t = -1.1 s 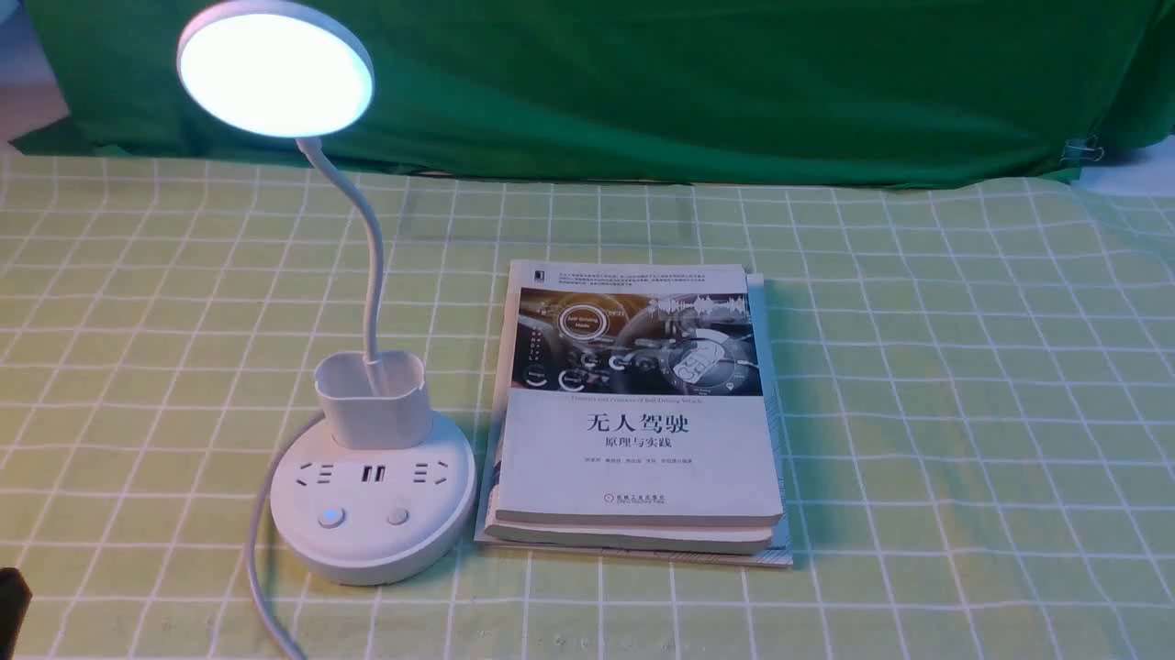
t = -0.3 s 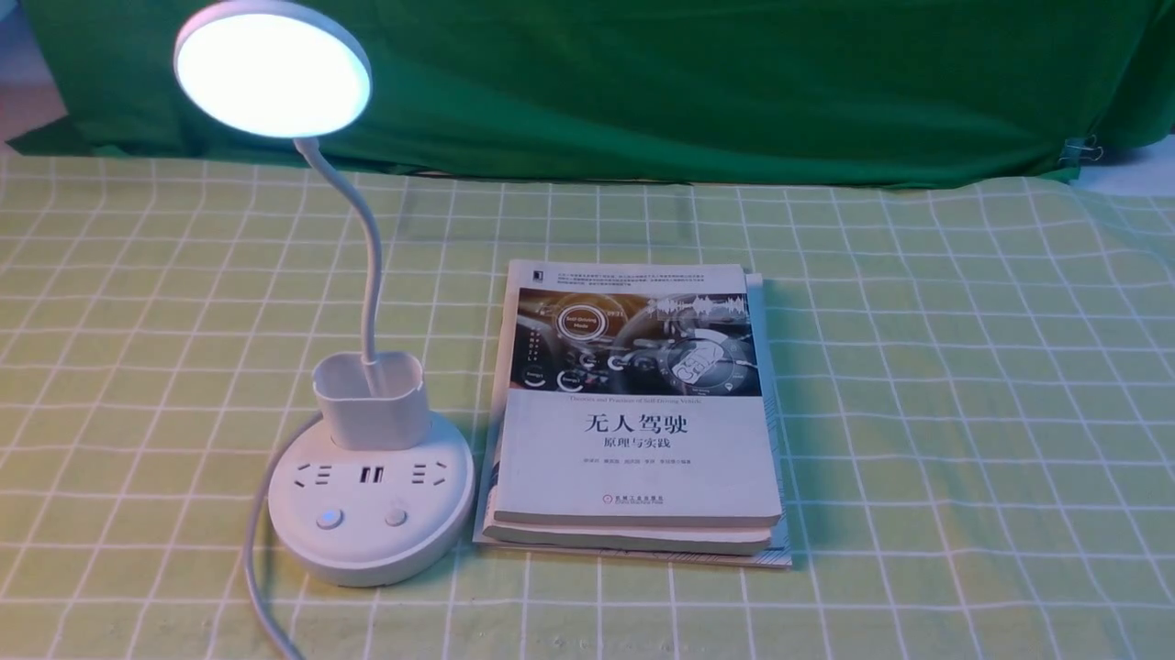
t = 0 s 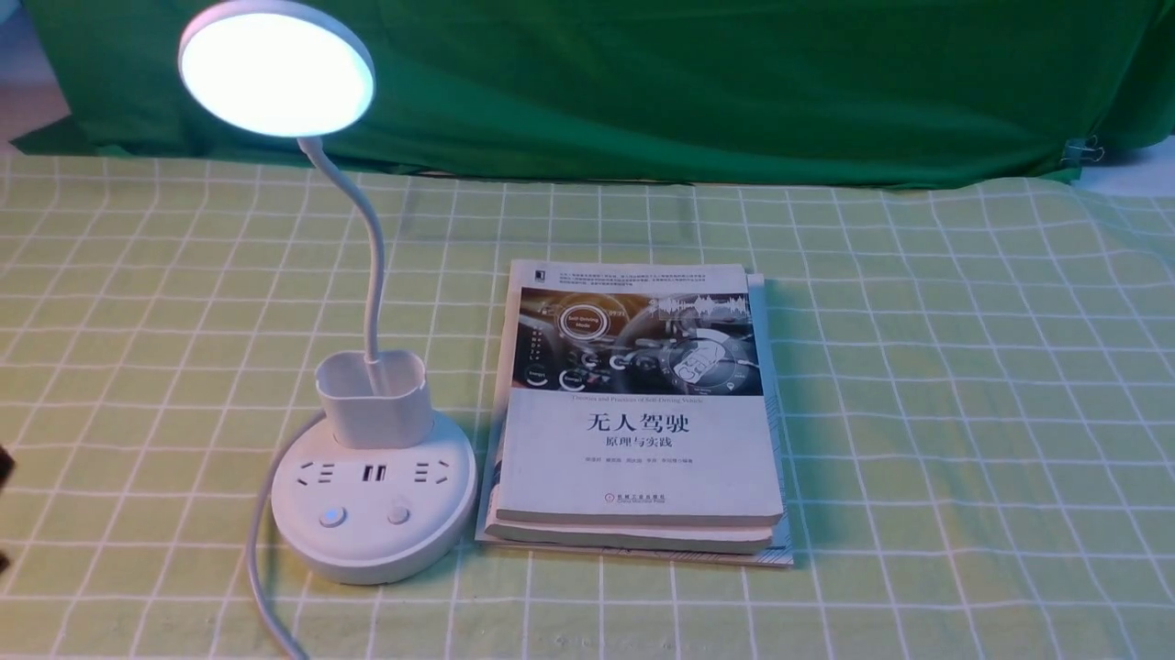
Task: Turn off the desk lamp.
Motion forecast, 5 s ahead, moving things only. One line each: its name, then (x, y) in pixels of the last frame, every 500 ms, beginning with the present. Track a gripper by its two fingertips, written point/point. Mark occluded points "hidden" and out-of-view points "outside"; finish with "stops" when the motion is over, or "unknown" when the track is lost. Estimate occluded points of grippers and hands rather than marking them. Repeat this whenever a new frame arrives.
robot's left gripper: outside (308, 522)/(309, 522) (399, 526)/(399, 526) (408, 522)/(408, 523) (405, 509)/(405, 510) (411, 507)/(411, 508) (403, 491)/(403, 492) (356, 481)/(357, 481) (188, 454)/(189, 455) (185, 518)/(186, 518) (76, 474)/(77, 474)

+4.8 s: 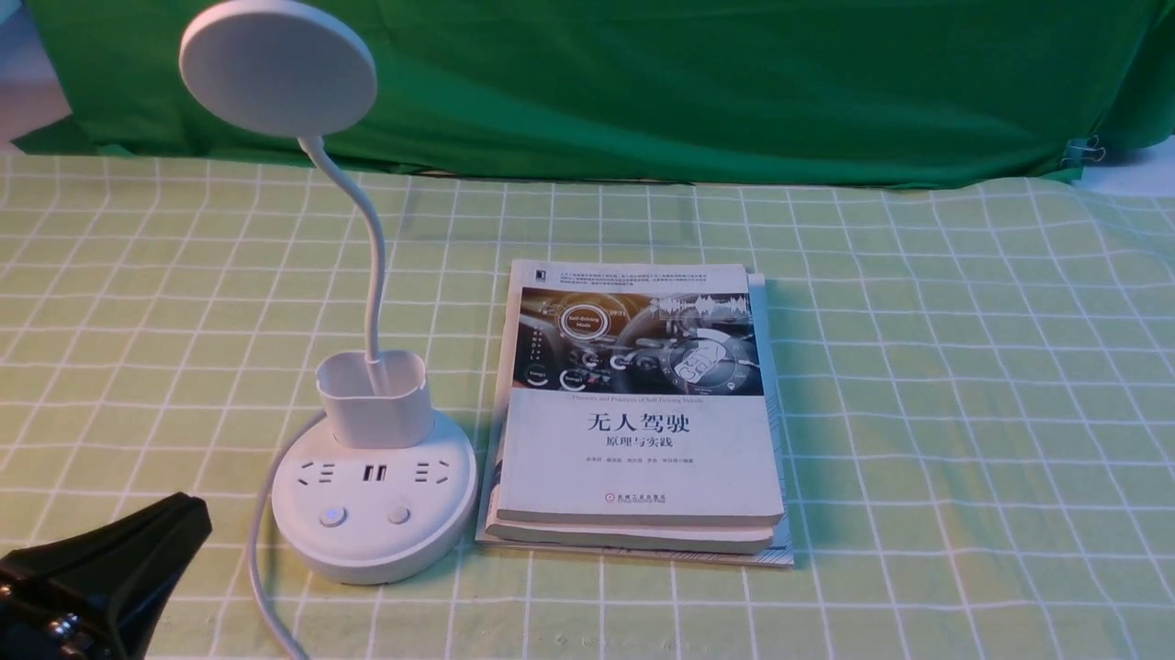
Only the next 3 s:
robot's left gripper: (176, 515)/(177, 515) outside outside stops

